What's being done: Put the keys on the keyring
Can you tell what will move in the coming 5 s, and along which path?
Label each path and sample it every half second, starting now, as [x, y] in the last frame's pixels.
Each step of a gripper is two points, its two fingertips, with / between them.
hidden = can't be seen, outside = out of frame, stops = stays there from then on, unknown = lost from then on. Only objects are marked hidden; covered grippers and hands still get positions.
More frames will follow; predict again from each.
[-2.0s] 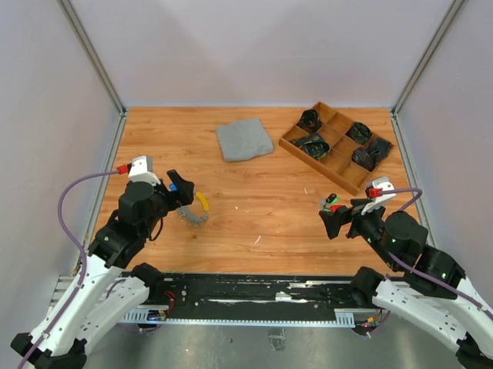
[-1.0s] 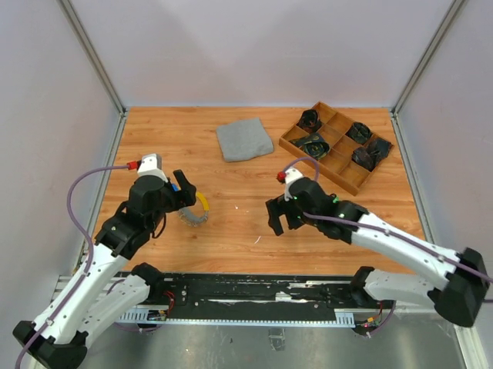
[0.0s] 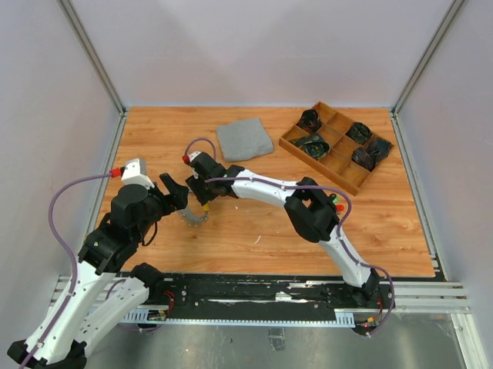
large metal keyring with yellow grip: [193, 209] [193, 210] [211, 215] [252, 226] [267, 230] [268, 231] [268, 231] [268, 231] [269, 230] [268, 226] [269, 224]
robot's left gripper: [163, 194]/[186, 187] [163, 194]/[186, 187] [166, 197]/[189, 190] [195, 210]/[211, 206] [225, 218]/[236, 218] [241, 213]/[249, 215] [245, 217]/[253, 219] [248, 219]/[254, 220] [253, 220]/[253, 220] [255, 211]/[255, 211] [269, 209]/[269, 209]
robot's right gripper: [200, 199]/[210, 191] [201, 203]/[209, 196] [214, 204]/[217, 202] [266, 222]/[270, 220] [280, 224]/[291, 219] [287, 229]/[296, 225] [289, 231]/[299, 227] [290, 232]/[299, 228] [291, 234]/[300, 229] [296, 222]/[307, 218] [300, 221]/[310, 215]

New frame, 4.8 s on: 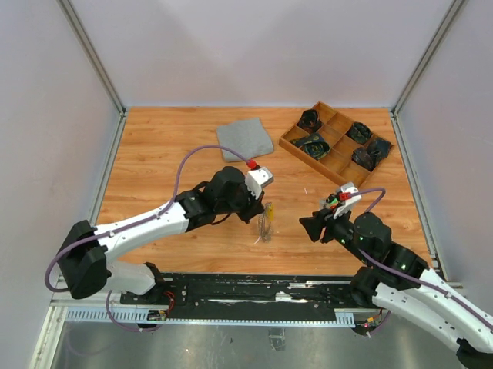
large metal keyring with yellow grip: [265, 222] [278, 228] [276, 228] [275, 228] [273, 230] [274, 238] hidden hidden [281, 218] [290, 203] [290, 201]
robot's left gripper: [263, 210]/[263, 210] [275, 215]/[275, 215] [273, 214]/[273, 214] [275, 215]/[275, 215] [275, 220]/[275, 220] [278, 227]/[278, 227] [280, 232]/[280, 232] [283, 230]/[285, 240] [279, 223]/[286, 241] [278, 206]/[295, 231] [282, 206]/[295, 224]
robot's right gripper: [301, 218]/[312, 212] [307, 220]/[317, 213] [311, 215]/[325, 211] [296, 209]/[310, 218] [281, 216]/[293, 228] [277, 220]/[285, 230] [277, 224]/[279, 226] [279, 223]/[280, 224] [290, 210]/[291, 211] [297, 197]/[298, 198] [297, 194]/[298, 195]

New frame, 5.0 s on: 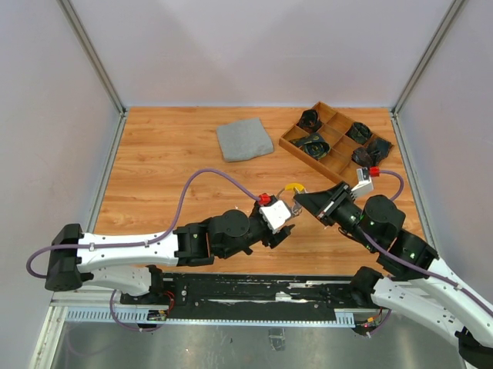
large metal keyring with yellow grip: [290, 201] [289, 201] [288, 204] [285, 203] [273, 193] [258, 193] [262, 191] [272, 195] [282, 200] [289, 204] [294, 206]
robot's left gripper: [282, 206]/[294, 224] [285, 208]/[290, 217] [287, 211]/[290, 216] [283, 206]/[286, 210] [273, 198]/[276, 201] [258, 194]/[260, 197] [267, 196]/[269, 200] [272, 202]/[275, 206] [282, 205]/[284, 209] [287, 209]/[290, 213] [287, 213]/[290, 218]
robot's right gripper: [297, 194]/[297, 195] [294, 196]/[295, 197] [294, 195]/[296, 198] [306, 197]/[311, 204] [327, 204]/[341, 201] [353, 204]/[373, 199] [353, 206]/[373, 201] [335, 215]/[349, 204] [318, 220]/[324, 208] [322, 220]/[331, 202] [320, 213]/[327, 200]

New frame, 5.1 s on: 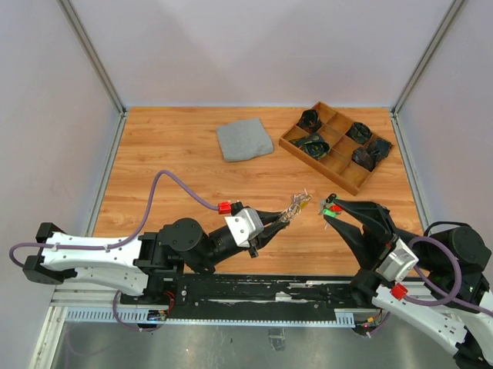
large metal keyring with yellow grip: [296, 207] [302, 213] [307, 212] [307, 209] [308, 209] [309, 210] [310, 211] [309, 212] [310, 211] [310, 213] [305, 216]
robot's left gripper: [287, 216]/[290, 220] [293, 222]/[295, 227] [297, 221]/[299, 226] [299, 217]/[302, 221] [301, 216]/[304, 221] [302, 217]/[305, 221] [304, 218]/[307, 222] [304, 219]/[307, 224] [303, 218]/[306, 222] [303, 215]/[308, 224] [301, 209]/[312, 227]
robot's right gripper: [324, 214]/[332, 200] [328, 220]/[334, 207] [319, 211]/[324, 201] [312, 210]/[316, 201] [312, 211]/[315, 204] [313, 212]/[315, 206] [313, 212]/[315, 209] [312, 212]/[312, 210] [314, 212]/[314, 211] [314, 207]/[314, 206] [312, 204]/[312, 203]

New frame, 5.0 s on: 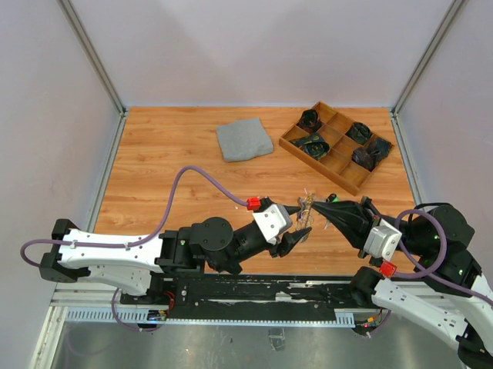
large metal keyring with yellow grip: [305, 216] [290, 261] [290, 261] [290, 261] [290, 261] [290, 261] [290, 261] [289, 261] [275, 256] [279, 233] [280, 211]
robot's left gripper: [300, 209]/[312, 227] [287, 199]/[296, 211] [238, 172]/[249, 177] [222, 180]/[233, 184] [210, 185]/[222, 188] [205, 188]/[216, 191] [205, 189]/[216, 192] [205, 189]/[216, 192] [216, 194]/[227, 200] [230, 194]/[241, 205] [246, 187]/[253, 199]
robot's right gripper: [312, 203]/[312, 203] [315, 197]/[315, 196] [303, 205]/[309, 197] [278, 231]/[288, 225] [268, 234]/[283, 231] [267, 241]/[277, 239] [272, 242]/[276, 241] [273, 240]/[273, 240] [272, 227]/[272, 227] [275, 208]/[276, 207] [285, 189]/[286, 188]

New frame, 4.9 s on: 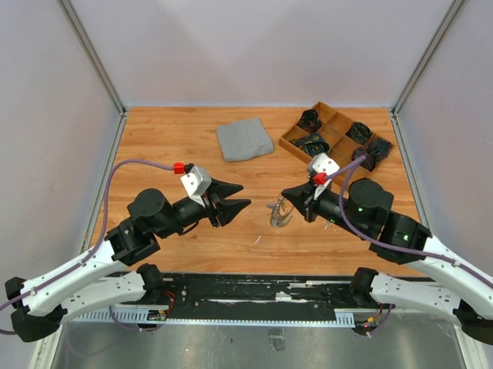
large metal keyring with yellow grip: [280, 211] [280, 209] [288, 191] [288, 182] [290, 178] [285, 183] [285, 180] [284, 178] [297, 200] [284, 225] [275, 204]
robot's left gripper: [243, 187]/[250, 199] [263, 194]/[266, 205] [262, 186]/[270, 206] [261, 186]/[279, 212] [273, 184]/[291, 208] [276, 181]/[296, 199] [279, 179]/[288, 184] [279, 183]/[282, 185] [288, 198]/[290, 201] [275, 227]/[277, 229] [263, 207]/[265, 210]
robot's right gripper: [283, 191]/[283, 191] [286, 188]/[286, 187] [289, 176]/[290, 175] [293, 162]/[293, 161] [294, 158]/[295, 158] [294, 158]/[294, 158] [294, 158]/[294, 158] [303, 159]/[308, 156] [338, 167]/[354, 161] [342, 174]/[360, 167] [336, 180]/[353, 173]

